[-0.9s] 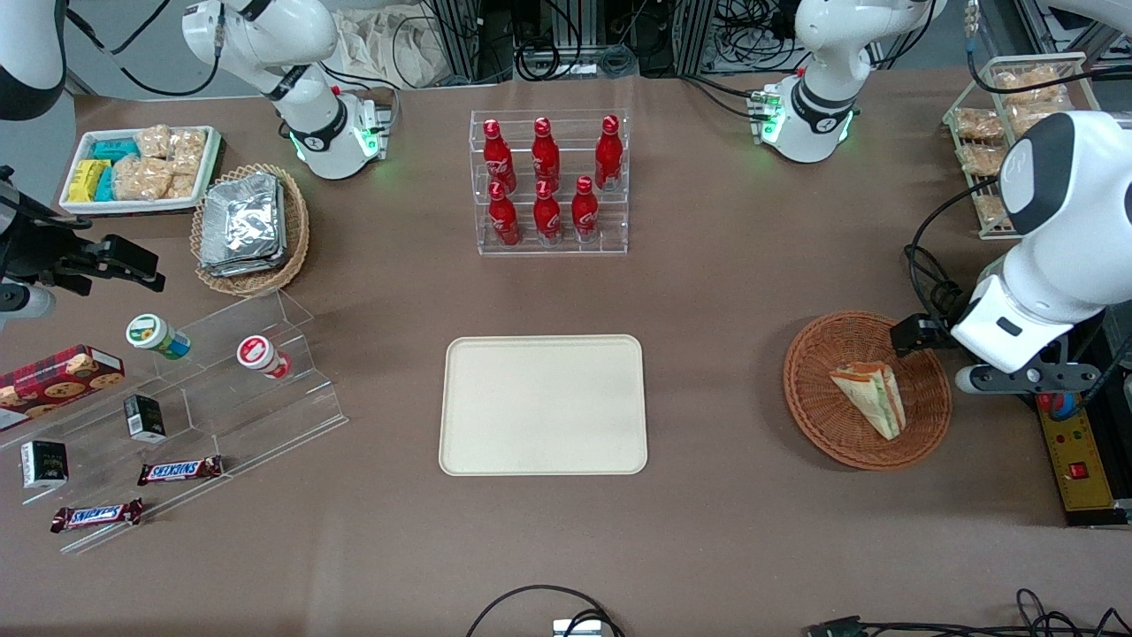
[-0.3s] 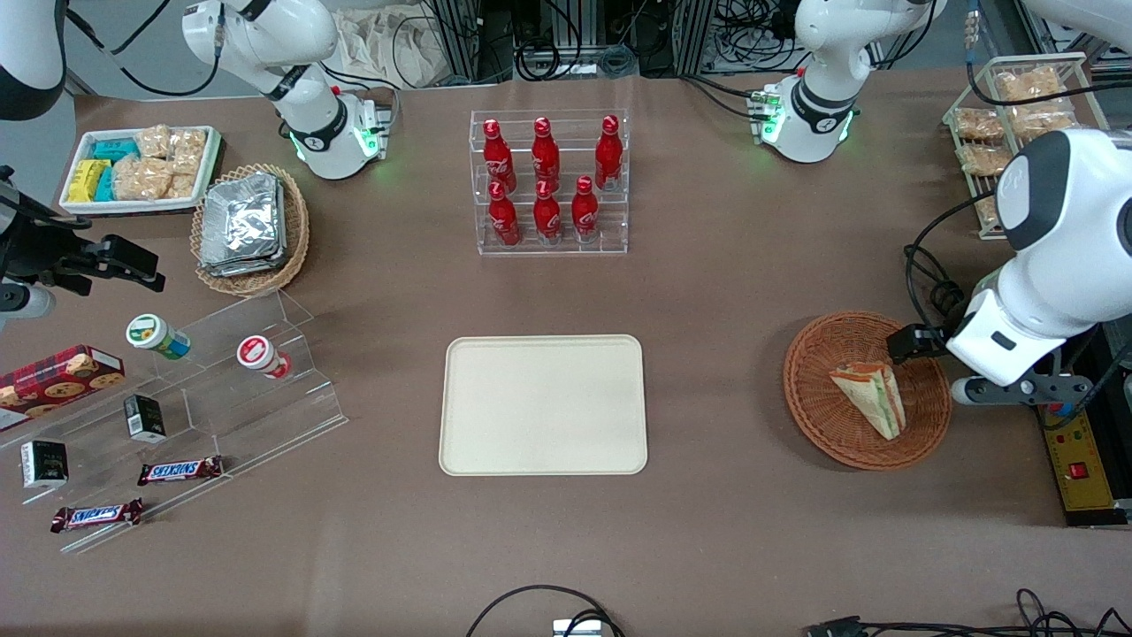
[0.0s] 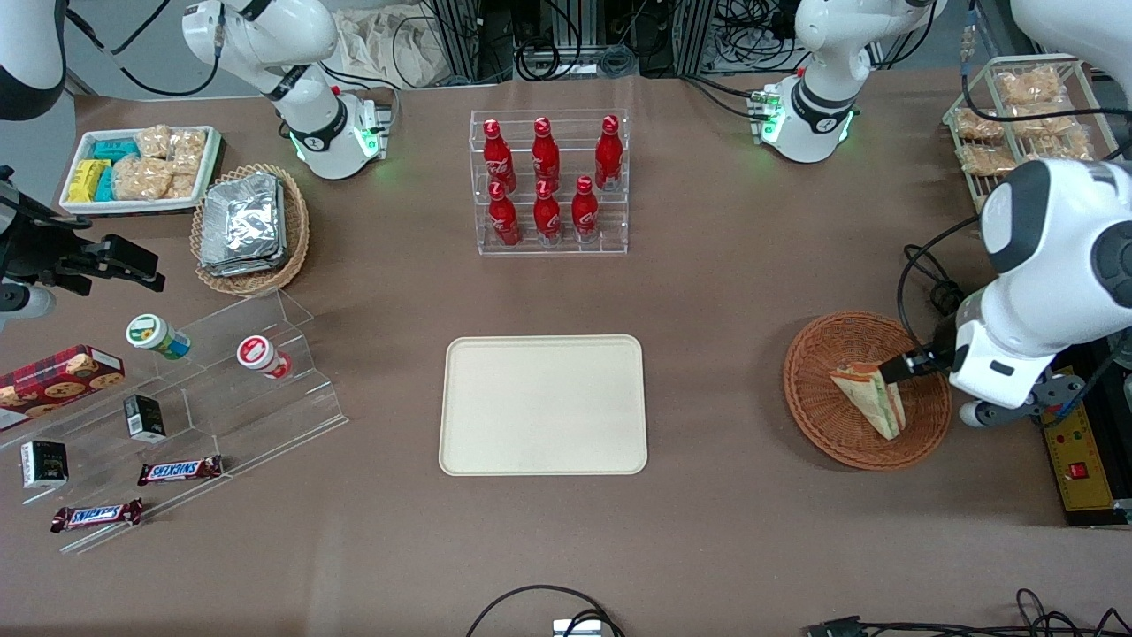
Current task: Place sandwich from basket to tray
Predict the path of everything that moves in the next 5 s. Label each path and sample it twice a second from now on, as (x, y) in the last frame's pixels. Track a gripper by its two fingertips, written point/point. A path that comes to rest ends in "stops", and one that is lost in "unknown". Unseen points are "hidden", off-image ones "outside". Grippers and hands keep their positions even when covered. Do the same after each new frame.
triangular sandwich: (872, 396) (872, 396) (872, 396) (872, 396) (872, 396) (872, 396) (875, 393) (865, 381) (782, 367) (706, 361) (648, 364)
gripper: (888, 379)/(943, 359) (857, 404)/(889, 370) (865, 403)/(894, 367) (872, 403)/(900, 367) (882, 407)/(913, 371) (864, 395)/(895, 361) (872, 393)/(891, 373) (891, 367)/(898, 363) (828, 352)/(837, 352) (703, 336)/(711, 336) (651, 347)/(659, 348)

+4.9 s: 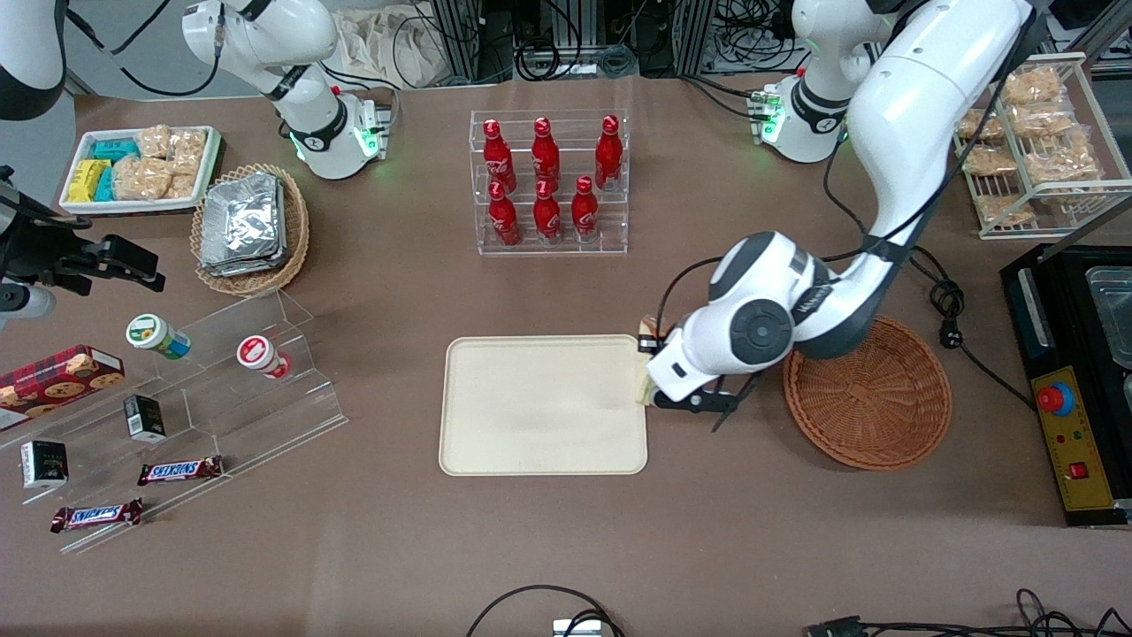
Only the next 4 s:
triangular sandwich: (651, 363) (625, 375) (614, 387) stops
gripper: (659, 350)/(667, 350) (620, 350)/(628, 350) (622, 369)/(628, 370) (610, 374)/(645, 378) (631, 368)/(686, 365) (745, 330)/(803, 317) (781, 310)/(839, 293) (812, 317)/(871, 301) (883, 326)/(945, 316)

